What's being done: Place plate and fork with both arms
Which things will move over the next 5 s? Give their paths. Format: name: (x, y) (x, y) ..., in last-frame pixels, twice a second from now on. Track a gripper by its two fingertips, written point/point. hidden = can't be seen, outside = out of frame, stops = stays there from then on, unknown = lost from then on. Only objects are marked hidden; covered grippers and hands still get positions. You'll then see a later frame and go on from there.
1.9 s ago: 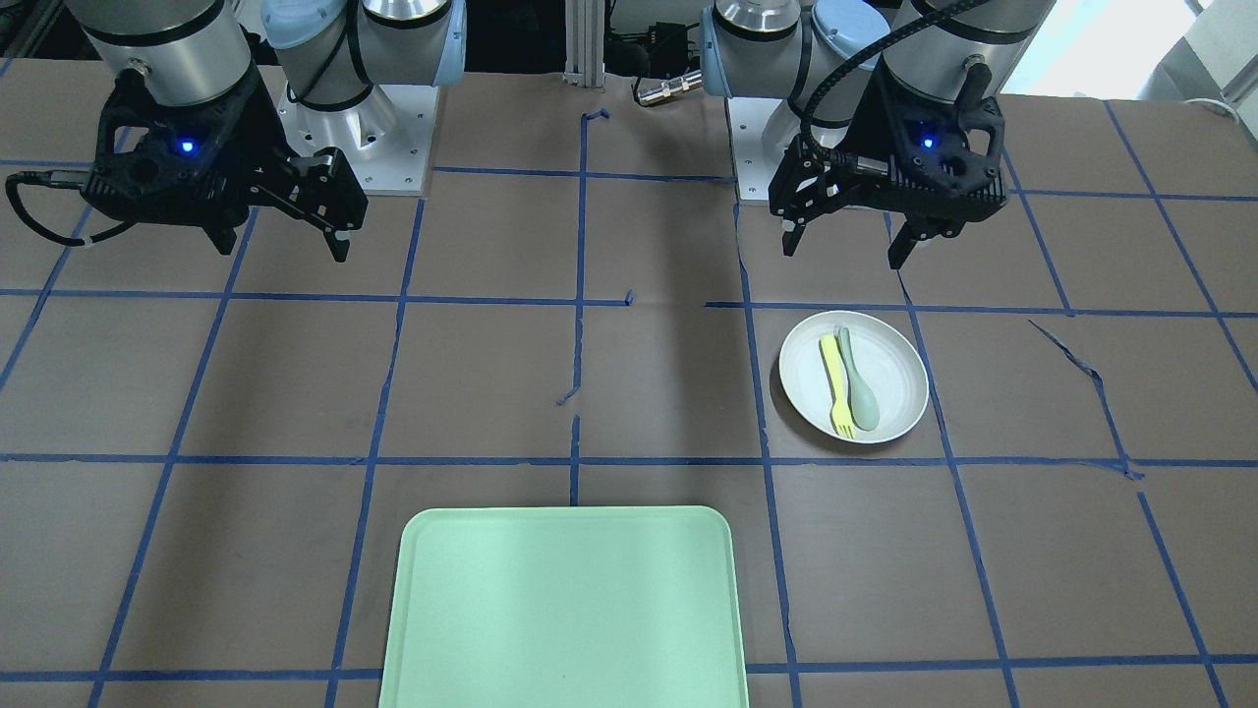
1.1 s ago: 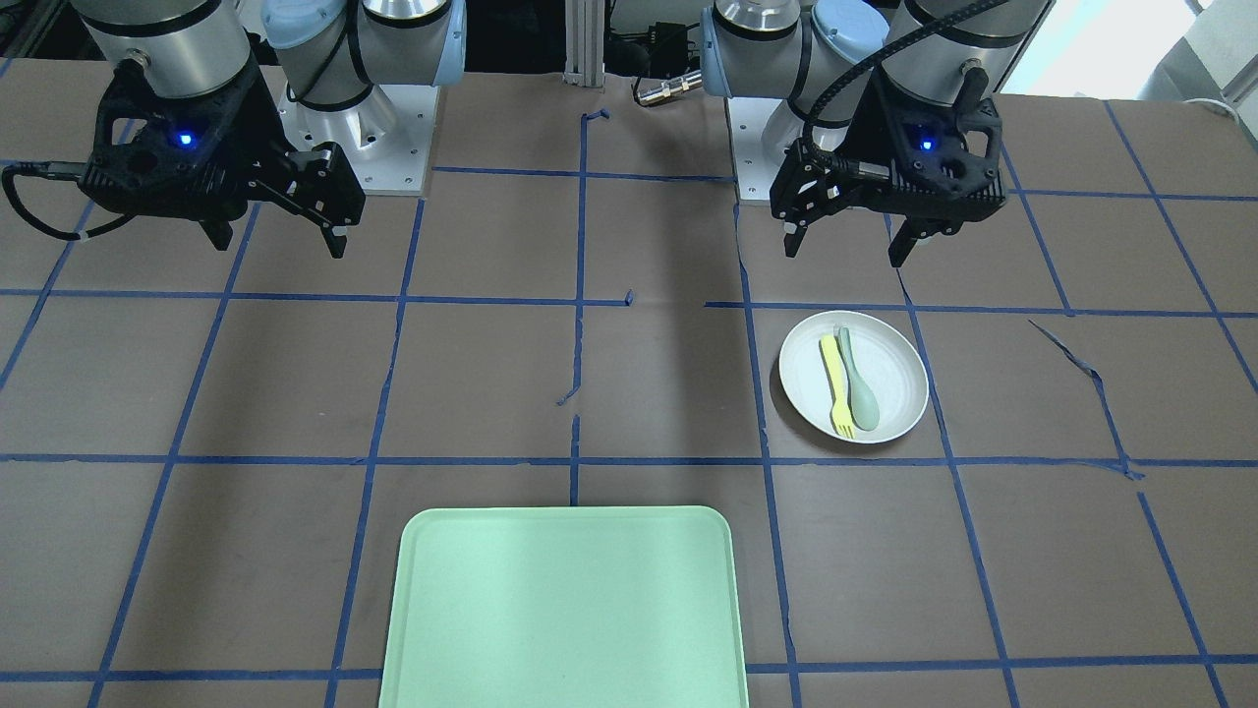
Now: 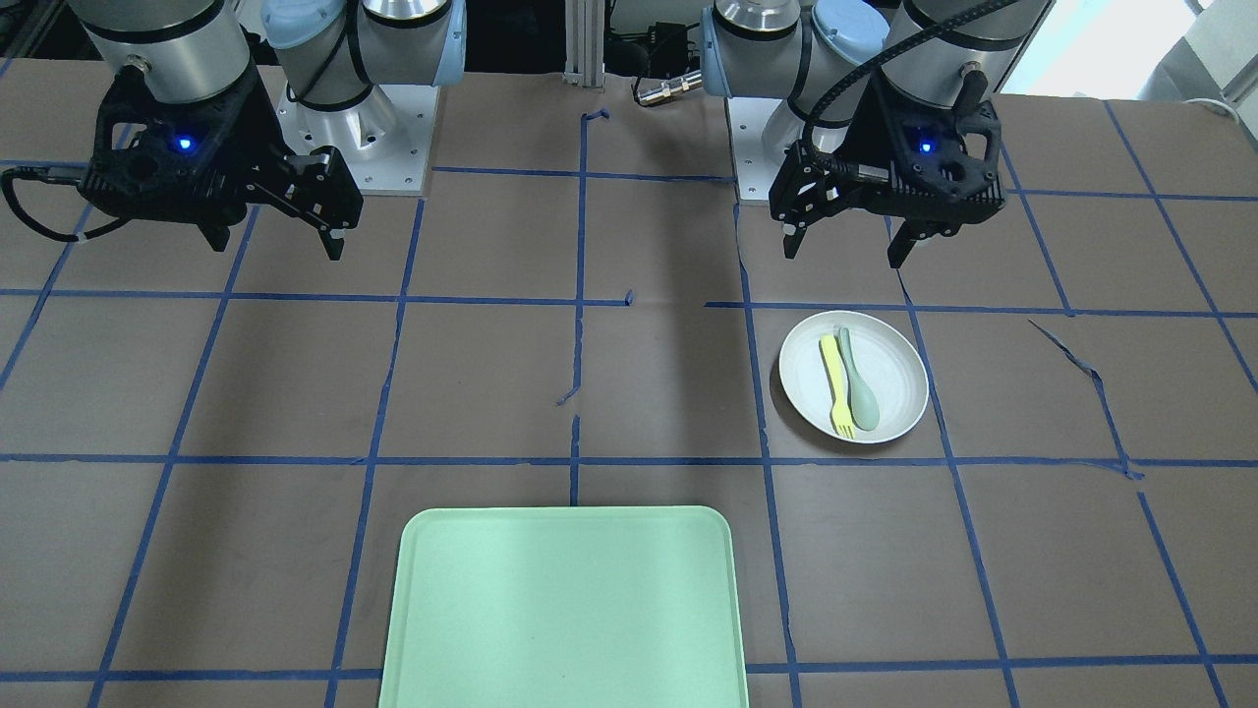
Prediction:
white round plate: (853, 376) (853, 376) (853, 376) (853, 376) (853, 376) (850, 378) (814, 407) (778, 436) (709, 494) (622, 570) (550, 631)
yellow plastic fork: (837, 385) (837, 385) (837, 385) (837, 385) (837, 385) (834, 388) (796, 418) (759, 447) (690, 507) (605, 583) (535, 645)
pale green spoon: (859, 382) (859, 382) (859, 382) (859, 382) (859, 382) (856, 384) (821, 410) (785, 435) (719, 492) (634, 568) (564, 629)
robot's left gripper: (886, 262)/(791, 253) (886, 263)/(791, 254) (912, 271)/(818, 265) (1001, 330)/(923, 325) (971, 369)/(909, 365) (941, 377)/(902, 376) (918, 386)/(914, 386) (891, 414)/(889, 414) (729, 550)/(725, 550) (646, 635)/(642, 635) (659, 625)/(623, 623)

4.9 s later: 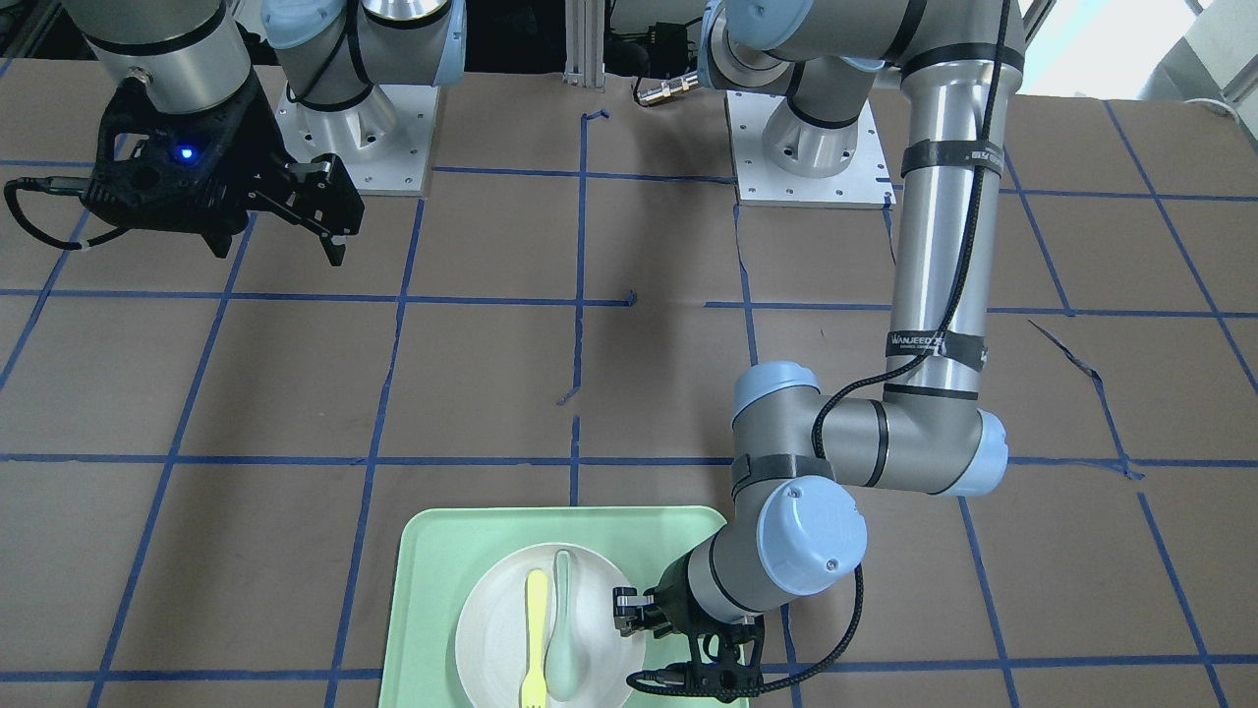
yellow plastic fork: (535, 645) (535, 645) (535, 645) (535, 645) (535, 645) (535, 645) (535, 645) (532, 645) (519, 644) (506, 642) (486, 641)
robot's left gripper: (647, 629)/(625, 628) (758, 550)/(674, 544) (832, 345)/(735, 338) (844, 256)/(753, 254) (846, 255)/(755, 254) (842, 261)/(752, 260) stops
robot's right gripper: (334, 254)/(228, 245) (335, 254)/(229, 245) (336, 254)/(230, 246) (333, 269)/(225, 260) (390, 418)/(278, 418) (517, 573)/(425, 578) (540, 607)/(478, 610) (552, 619)/(495, 621) (542, 619)/(504, 620) (529, 620)/(515, 620) (483, 624)/(474, 625)

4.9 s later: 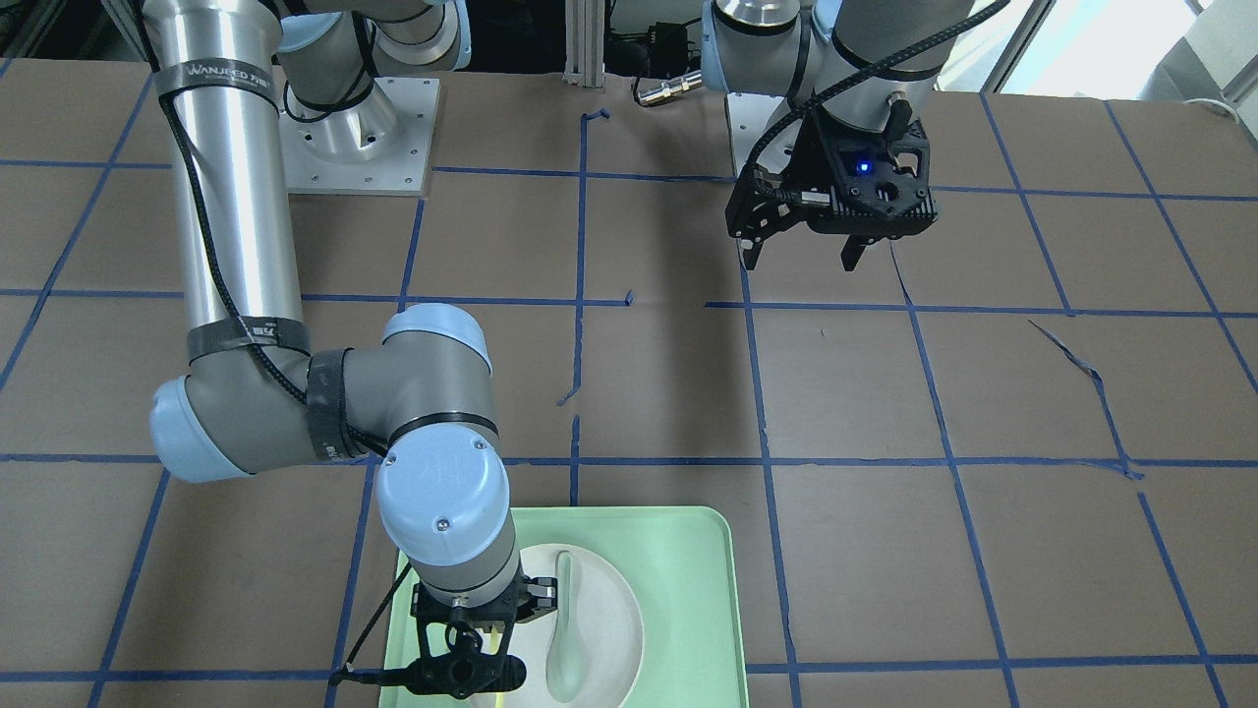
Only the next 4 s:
yellow plastic fork: (495, 641) (445, 639) (400, 637) (413, 634) (426, 630) (438, 627) stops
robot's right gripper: (499, 622)/(490, 623) (409, 615)/(400, 615) (405, 607)/(398, 607) (430, 597)/(412, 596) (445, 553)/(365, 550) (400, 386)/(296, 378) (405, 256)/(304, 249) (415, 236)/(315, 231) (418, 238)/(318, 233)

